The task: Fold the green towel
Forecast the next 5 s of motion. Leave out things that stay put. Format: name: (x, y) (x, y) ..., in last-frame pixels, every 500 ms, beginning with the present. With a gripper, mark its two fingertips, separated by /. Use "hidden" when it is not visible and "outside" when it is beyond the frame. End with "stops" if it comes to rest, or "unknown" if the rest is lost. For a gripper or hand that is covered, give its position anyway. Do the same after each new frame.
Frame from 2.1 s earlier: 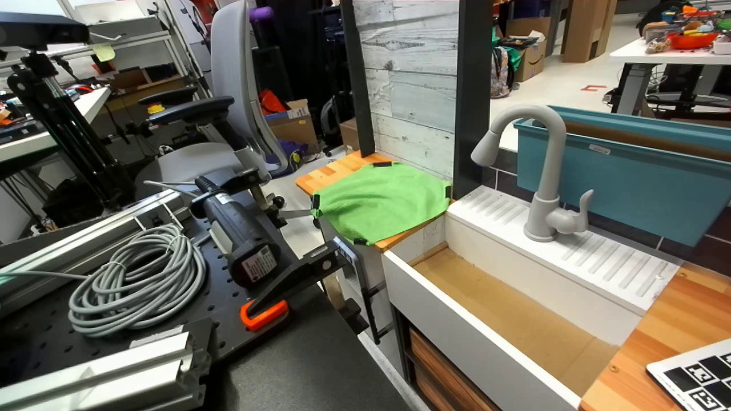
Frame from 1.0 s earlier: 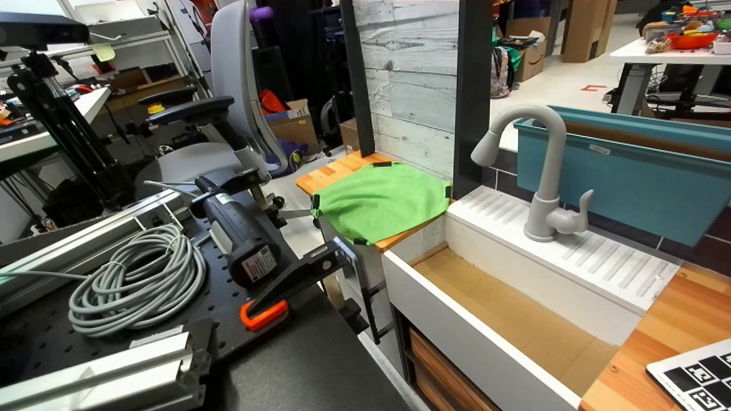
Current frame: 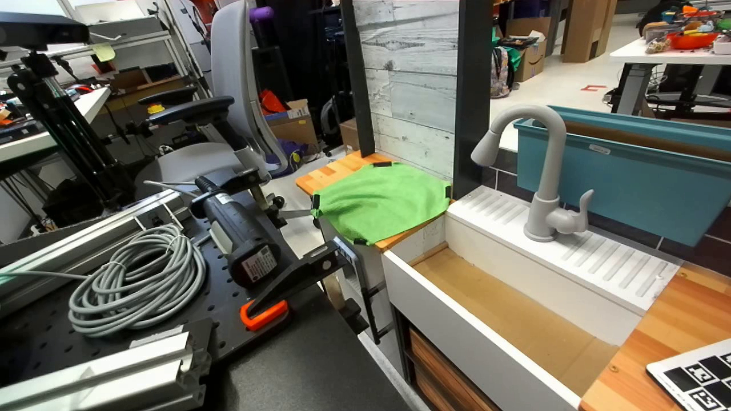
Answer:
gripper: outside outside outside outside outside outside outside/(297, 0) (325, 50)/(322, 45) (348, 112)/(346, 103) (365, 134)/(362, 123) (367, 138)/(363, 128)

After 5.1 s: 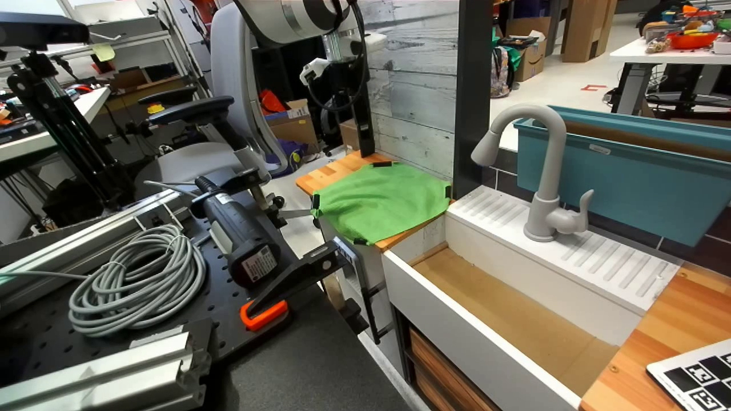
gripper: (367, 138)/(363, 128) (368, 138)/(364, 128) (368, 138)/(364, 128) (368, 138)/(364, 128) (368, 138)/(364, 128) (368, 138)/(364, 128) (368, 138)/(364, 128) (368, 138)/(364, 128) (369, 142)/(366, 131) (373, 155)/(370, 141) (376, 162)/(373, 147)

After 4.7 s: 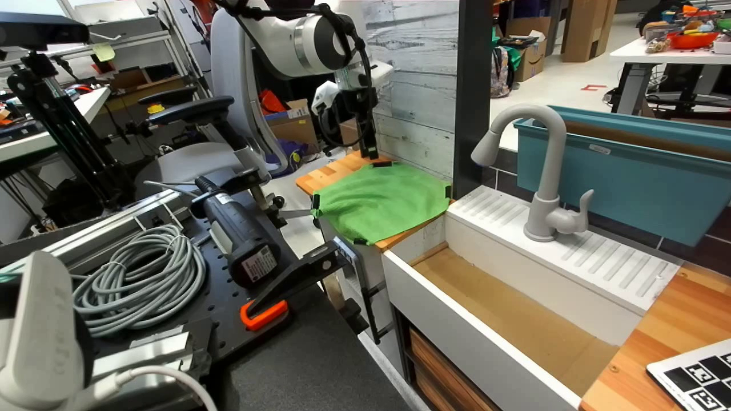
gripper: (375, 157)/(372, 143) (376, 164)/(373, 149) (376, 169)/(373, 154) (374, 170)/(372, 162) (373, 165)/(372, 165) (374, 161)/(374, 161) (366, 155)/(366, 154) (362, 175)/(361, 175) (361, 184)/(361, 183) (363, 187)/(364, 186) (361, 191)/(363, 181)

